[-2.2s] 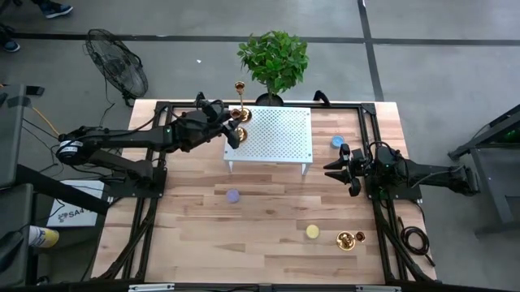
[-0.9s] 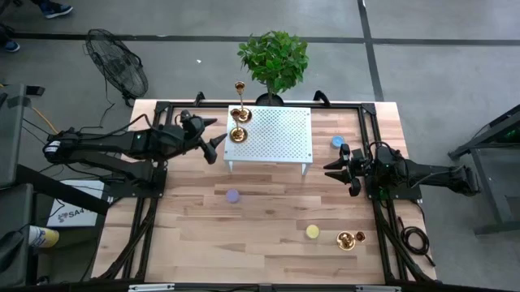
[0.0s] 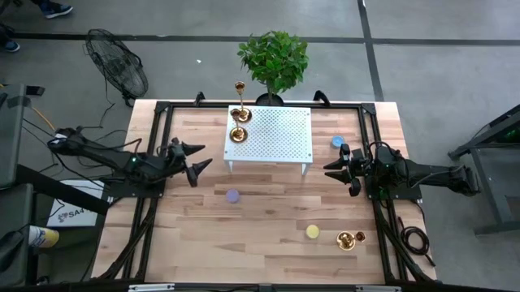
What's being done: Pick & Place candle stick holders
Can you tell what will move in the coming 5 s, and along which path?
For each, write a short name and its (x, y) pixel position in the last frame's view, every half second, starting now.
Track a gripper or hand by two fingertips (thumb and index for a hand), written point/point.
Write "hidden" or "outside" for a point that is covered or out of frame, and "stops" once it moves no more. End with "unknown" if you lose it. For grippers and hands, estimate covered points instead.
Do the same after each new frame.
robot's left gripper: (205, 146)/(212, 159) (207, 156)/(212, 169) (207, 159)/(211, 174) (208, 163)/(210, 179) (210, 159)/(211, 174) stops
robot's right gripper: (324, 173)/(323, 168) (325, 176)/(323, 171) (328, 180)/(326, 176) (336, 180)/(335, 175) (344, 202)/(343, 197) (367, 223)/(364, 218) (365, 235)/(360, 231) (360, 238)/(355, 234) (360, 239)/(354, 234) (358, 239)/(353, 234) (356, 244)/(350, 239)

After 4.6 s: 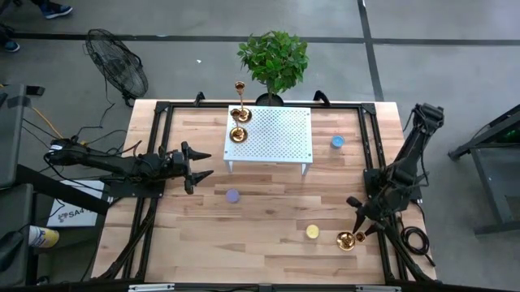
gold candlestick holder: (349, 240) (351, 240) (353, 241) (354, 241) (352, 240) (348, 235) (340, 226) (326, 203) (309, 174) (292, 144) (263, 126)
robot's right gripper: (359, 241)/(353, 236) (355, 245)/(349, 239) (353, 245)/(350, 242) (351, 243)/(349, 241) (350, 242)/(348, 240) (345, 237)/(344, 235) (340, 229)/(339, 227) (330, 203)/(330, 201) (317, 167)/(317, 165) (287, 136)/(288, 134) (257, 117)/(257, 115)

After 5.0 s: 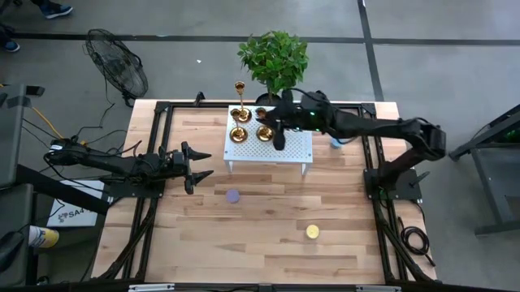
gold candlestick holder: (263, 126) (258, 117) (257, 118) (256, 119) stops
robot's right gripper: (257, 117)/(257, 115) (251, 108)/(252, 106) (250, 110)/(251, 107) (249, 111)/(250, 108) (246, 113)/(247, 110) (247, 115)/(248, 109) (256, 121)/(259, 113) (283, 138)/(285, 129) (321, 133)/(327, 128) (333, 132)/(339, 129) (340, 135)/(346, 133)

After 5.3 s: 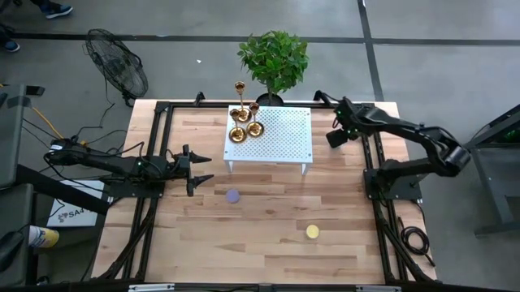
blue candle: hidden hidden hidden hidden hidden hidden (331, 130) (326, 133) (317, 138) (308, 135) (300, 130)
robot's right gripper: (340, 138)/(346, 135) (341, 140)/(347, 137) (343, 139)/(344, 139) (342, 140)/(342, 140) (342, 139)/(342, 139) (344, 127)/(344, 127) (337, 122)/(337, 122) (327, 131)/(327, 131) (315, 134)/(315, 134) (302, 128)/(302, 128) (295, 125)/(295, 125)

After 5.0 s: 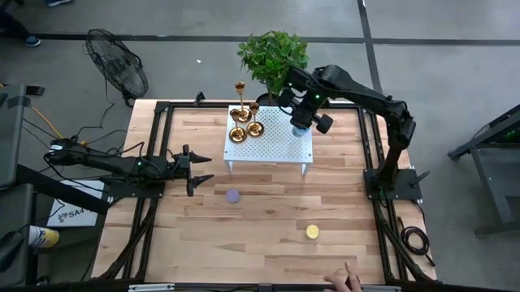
human hand: (325, 290)/(324, 277) (324, 285)/(328, 268) (322, 284)/(326, 267) (326, 285)/(331, 271) (328, 287)/(338, 278) (332, 290)/(343, 283) (336, 290)/(346, 286) outside outside outside outside
robot's right gripper: (295, 124)/(295, 124) (296, 117)/(296, 117) (295, 120)/(295, 120) (296, 121)/(296, 121) (295, 121)/(294, 120) (295, 121)/(292, 118) (297, 120)/(294, 113) (300, 120)/(299, 113) (311, 133)/(310, 126) (307, 152)/(308, 146) (305, 177)/(307, 170)

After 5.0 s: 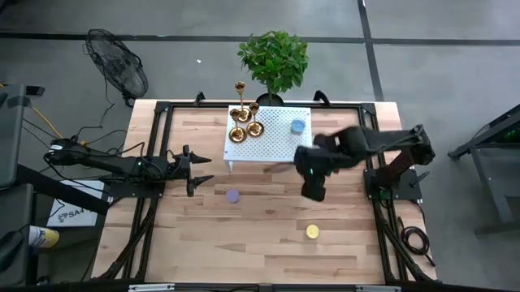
robot's right gripper: (305, 177)/(307, 170) (306, 212)/(310, 205) (310, 223)/(315, 217) (317, 225)/(322, 220) (316, 228)/(321, 224) (314, 230)/(320, 225) (314, 228)/(318, 223) (312, 229)/(314, 225) (312, 229)/(313, 226) stops

